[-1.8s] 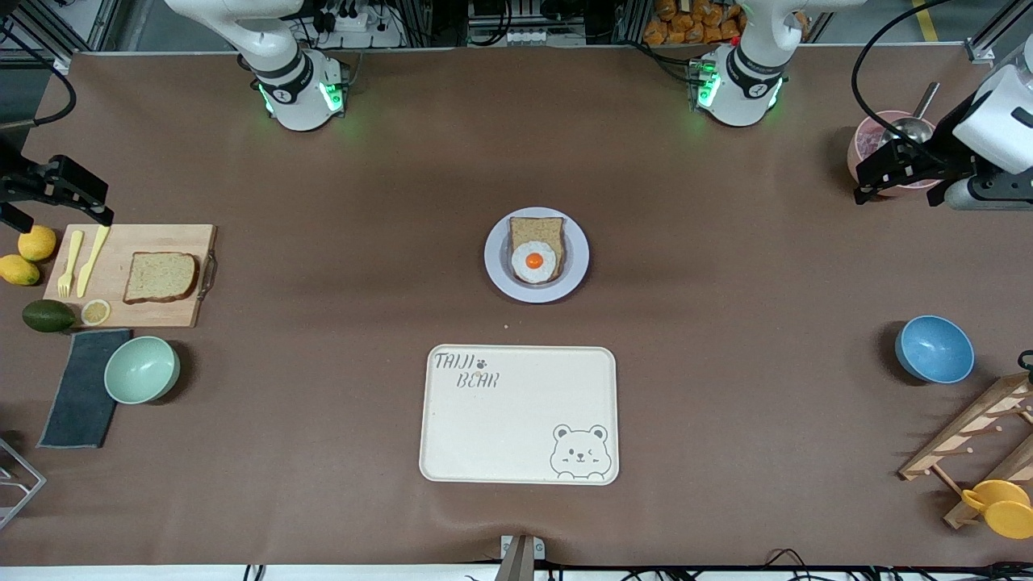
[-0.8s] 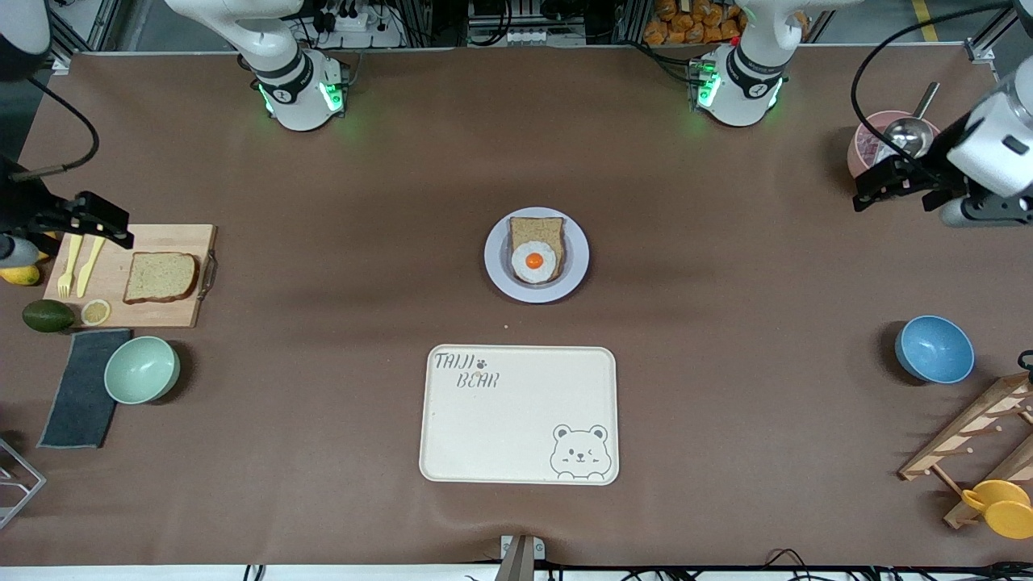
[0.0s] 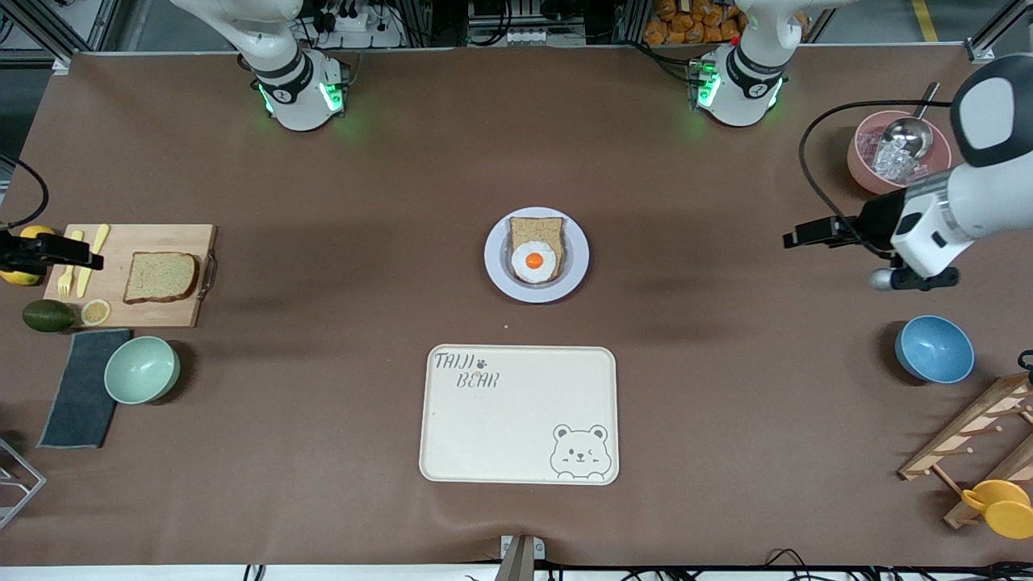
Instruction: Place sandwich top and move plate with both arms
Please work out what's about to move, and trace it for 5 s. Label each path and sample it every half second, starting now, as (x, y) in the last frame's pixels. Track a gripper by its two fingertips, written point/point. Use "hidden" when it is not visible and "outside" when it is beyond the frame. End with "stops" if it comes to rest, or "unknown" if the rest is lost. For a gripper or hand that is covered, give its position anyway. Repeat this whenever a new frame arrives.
plain bread slice: (161, 276) (161, 276) (161, 276) (161, 276) (161, 276) (163, 276) (165, 276) (174, 277) (236, 288) (316, 286) (396, 283)
robot's left gripper: (783, 243)/(823, 242) (711, 235)/(739, 239) (665, 227)/(689, 240) (634, 226)/(651, 242) (613, 240)/(631, 252) (601, 244)/(619, 256) stops
robot's right gripper: (47, 269)/(100, 264) (54, 275)/(98, 265) (76, 284)/(112, 274) (113, 288)/(134, 281) (124, 288)/(142, 283) (128, 286)/(138, 284) (133, 287)/(135, 286) (138, 287)/(139, 287) (195, 300)/(196, 299) (289, 293)/(291, 293) (366, 294)/(368, 294)

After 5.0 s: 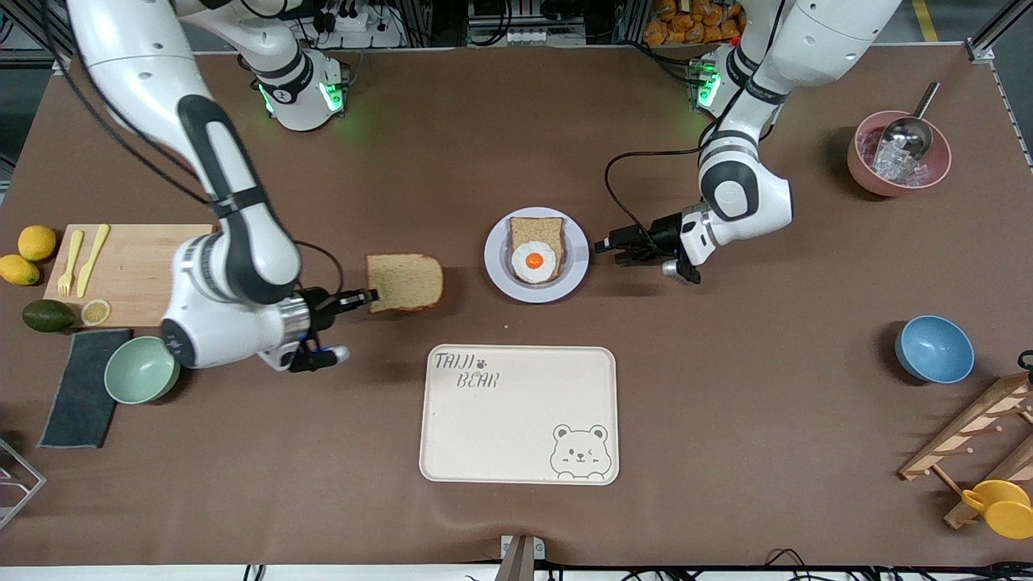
plain bread slice: (403, 282) (459, 262) (515, 241) (529, 237) (533, 237) (536, 237) (536, 237) (536, 237) (536, 240) (538, 250) (538, 272)
round pale lavender plate: (536, 255) (536, 255) (536, 255) (536, 255) (536, 255) (536, 255) (536, 255) (536, 255) (536, 255) (539, 259) (540, 280)
bread slice with fried egg: (536, 250) (536, 250) (536, 250) (536, 250) (536, 250) (536, 250) (536, 250) (536, 250) (536, 251) (539, 256) (540, 276)
robot's left gripper: (595, 250)/(614, 260) (596, 250)/(614, 260) (596, 250)/(614, 260) (596, 250)/(614, 260) (589, 250)/(607, 259) (582, 251)/(600, 259) (575, 257)/(592, 264) (570, 256)/(587, 262) (572, 259)/(577, 262) (572, 260)/(573, 261) (583, 271)/(585, 272)
robot's right gripper: (374, 294)/(376, 293) (456, 266)/(458, 266) (492, 246)/(495, 246) (511, 236)/(514, 236) (486, 252)/(511, 249) (431, 270)/(470, 269) (314, 304)/(357, 305) (195, 309)/(234, 307) (90, 274)/(144, 271) (87, 241)/(147, 240) (63, 247)/(123, 248)

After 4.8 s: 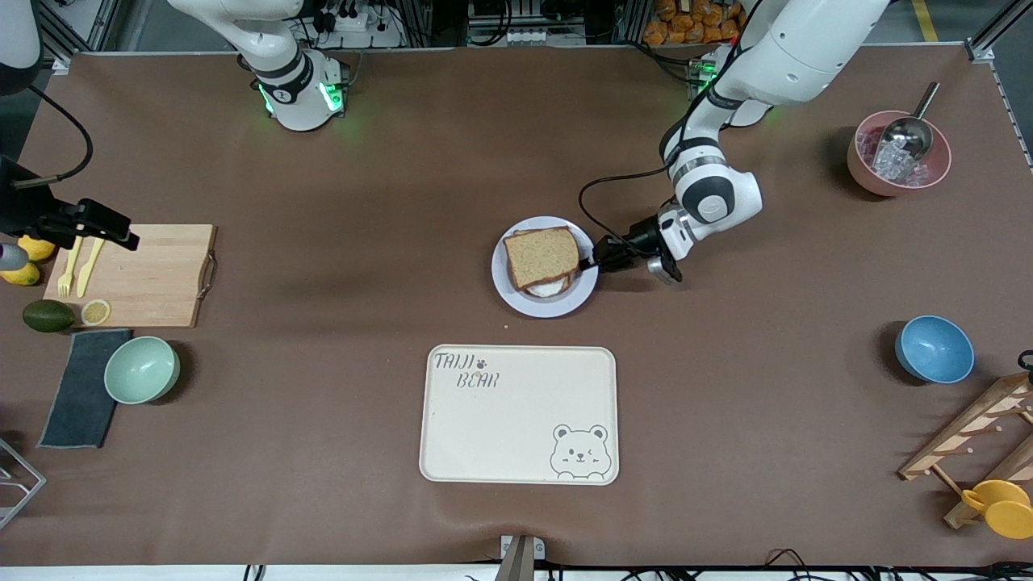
plain bread slice: (542, 258) (531, 294) (520, 330) (508, 366) (504, 388) (499, 403) stops
round pale lavender plate: (544, 266) (535, 301) (526, 336) (516, 371) (513, 392) (509, 408) stops
bread slice with fried egg: (544, 263) (534, 298) (523, 332) (513, 366) (510, 386) (506, 401) stops
robot's left gripper: (580, 268)/(582, 269) (587, 282)/(589, 283) (572, 324)/(573, 324) (555, 359)/(557, 358) (556, 382)/(558, 382) (545, 391)/(548, 390) (548, 402)/(565, 394) (576, 411)/(605, 405) (637, 427)/(670, 420) (674, 418)/(715, 419) (713, 373)/(757, 387)
robot's right gripper: (76, 243)/(135, 244) (50, 249)/(112, 251) (35, 248)/(102, 250) stops

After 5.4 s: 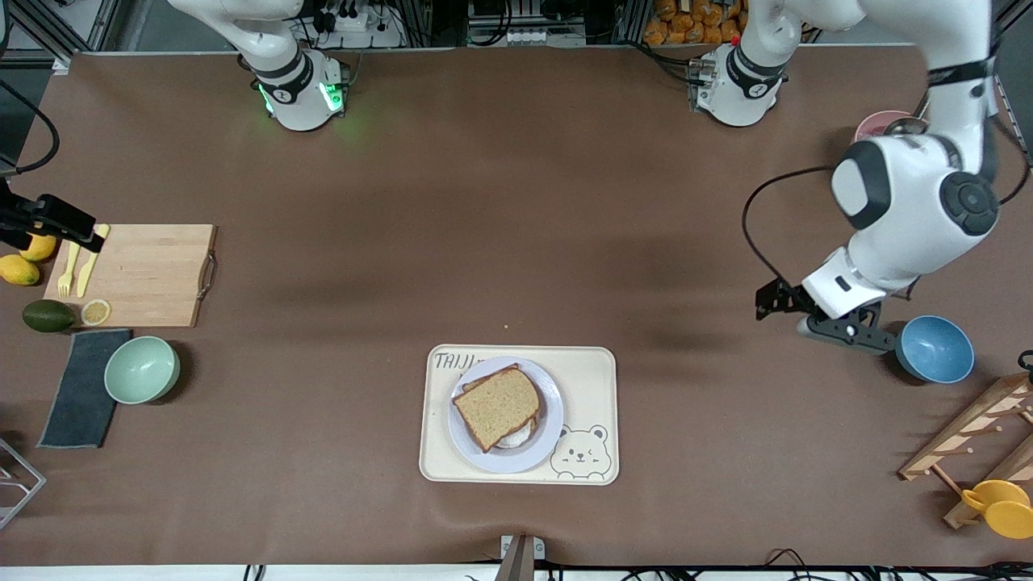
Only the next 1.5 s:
robot's left gripper: (759, 317)/(808, 329) (817, 230)/(877, 236) (823, 215)/(887, 212) (831, 209)/(896, 218)

